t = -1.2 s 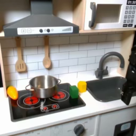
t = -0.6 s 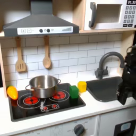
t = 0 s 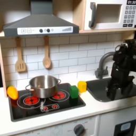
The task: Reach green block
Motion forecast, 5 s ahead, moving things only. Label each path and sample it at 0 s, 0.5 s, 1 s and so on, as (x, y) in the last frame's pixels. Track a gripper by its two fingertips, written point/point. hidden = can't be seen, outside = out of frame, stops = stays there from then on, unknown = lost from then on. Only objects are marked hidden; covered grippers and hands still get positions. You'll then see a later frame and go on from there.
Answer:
gripper: (110, 98)/(121, 94) (100, 93)/(110, 90) (90, 89)/(100, 86) (82, 86)/(92, 83) (77, 83)/(87, 81) (71, 83)/(81, 81) (69, 85)/(78, 83) (68, 87)/(77, 85) (67, 89)/(76, 86) (67, 91)/(76, 89) (66, 93)/(75, 91)

